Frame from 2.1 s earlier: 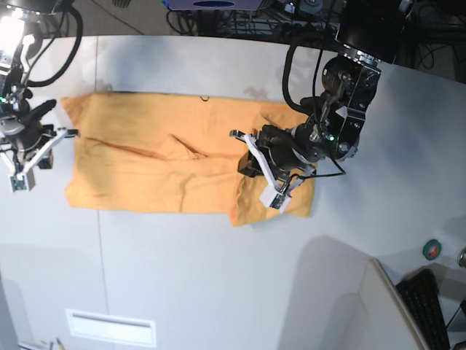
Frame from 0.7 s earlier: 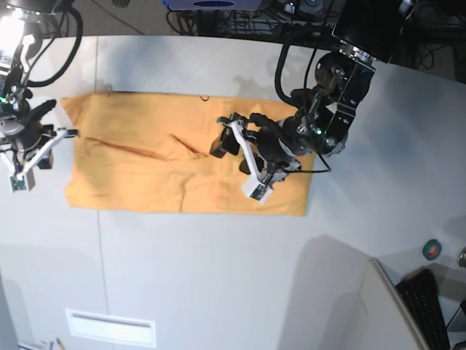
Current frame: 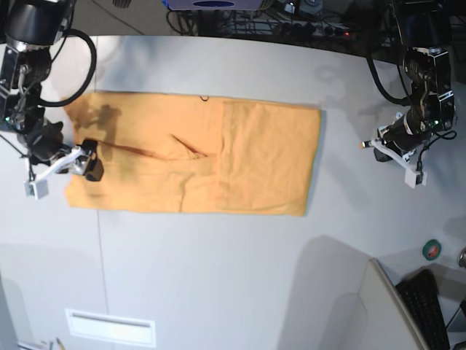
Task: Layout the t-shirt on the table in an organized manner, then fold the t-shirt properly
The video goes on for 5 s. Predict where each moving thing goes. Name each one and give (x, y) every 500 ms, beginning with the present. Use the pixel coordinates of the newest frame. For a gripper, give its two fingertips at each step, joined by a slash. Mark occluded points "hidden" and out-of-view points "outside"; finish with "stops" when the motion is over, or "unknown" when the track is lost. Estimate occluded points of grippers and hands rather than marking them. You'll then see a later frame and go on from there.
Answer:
orange t-shirt: (191, 154) (191, 154) (191, 154) (188, 155) (179, 160) (183, 161) (199, 162) (215, 163) (217, 164) (216, 161) (215, 160)
robot's left gripper: (374, 162)/(374, 162) (340, 164)/(340, 164) (317, 175)/(317, 175) (305, 180)/(305, 180) (295, 187)/(295, 187) (271, 189)/(271, 189) (265, 188)/(265, 188) (260, 183)/(260, 183) (261, 182)/(261, 182) (262, 177)/(262, 177) (327, 143)/(327, 143)
robot's right gripper: (93, 185)/(66, 177) (84, 166)/(62, 159) (111, 159)/(89, 155) (105, 166)/(103, 165) (92, 175)/(90, 174) (120, 191)/(117, 192) (174, 183)/(171, 185) (227, 178)/(224, 180) (239, 183)/(237, 184) (237, 188)/(234, 189) (237, 180)/(234, 181)

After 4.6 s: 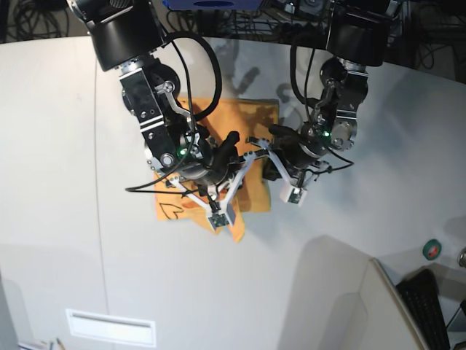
robot's left gripper: (266, 178)/(266, 178) (329, 133)/(329, 133) (304, 153)/(304, 153) (275, 152)/(275, 152) (274, 152)/(274, 152) (338, 156)/(338, 156) (421, 127)/(421, 127) (420, 125)/(420, 125) (418, 126)/(418, 126) (419, 119)/(419, 119) (438, 120)/(438, 120)
robot's right gripper: (238, 189)/(234, 190) (238, 179)/(235, 180) (257, 176)/(254, 176) (253, 179)/(250, 180) (252, 183)/(249, 183) (263, 179)/(239, 185) (277, 162)/(250, 169) (305, 173)/(279, 186) (194, 181)/(194, 181) (250, 126)/(250, 126) (252, 146)/(252, 146)

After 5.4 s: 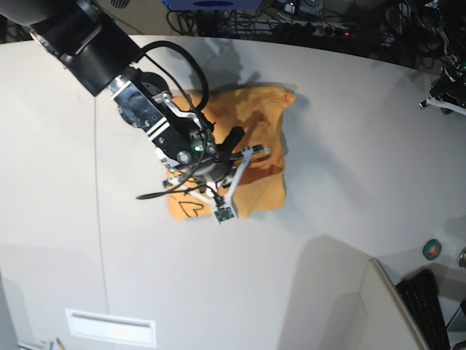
orange t-shirt: (224, 153) (224, 153) (225, 153) (226, 153) (226, 153) (226, 153) (226, 153) (226, 153) (231, 152) (237, 139) (228, 132)
robot's left gripper: (444, 113)/(444, 113) (443, 113)/(443, 113) (426, 121)/(426, 121) (407, 122)/(407, 122) (404, 129)/(404, 129) (415, 112)/(415, 112) (390, 131)/(382, 131) (327, 150)/(296, 148) (277, 154)/(252, 152) (279, 150)/(276, 148) (251, 163)/(250, 159)
robot's right gripper: (229, 186)/(229, 186) (295, 206)/(295, 206) (272, 185)/(272, 185) (265, 218)/(265, 218) (230, 131)/(230, 131) (275, 100)/(275, 101) (276, 123)/(276, 124) (177, 171)/(177, 171) (165, 167)/(165, 167) (127, 177)/(127, 177) (77, 162)/(77, 162)

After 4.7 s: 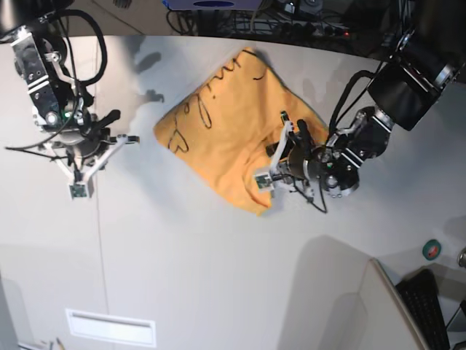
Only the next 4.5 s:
orange t-shirt: (239, 131) (221, 133) (216, 133) (211, 133) stops
robot's left gripper: (274, 151)/(272, 147) (230, 161)/(230, 156) (216, 157)/(216, 153) (217, 194)/(219, 158) (227, 172)/(227, 172) (242, 86)/(242, 86) (295, 71)/(295, 71) outside outside outside
robot's right gripper: (103, 173)/(103, 173) (72, 156)/(72, 156) (71, 156)/(71, 156) (75, 156)/(74, 156) (141, 141)/(140, 141) (174, 96)/(174, 97) (135, 61)/(135, 61) outside outside outside

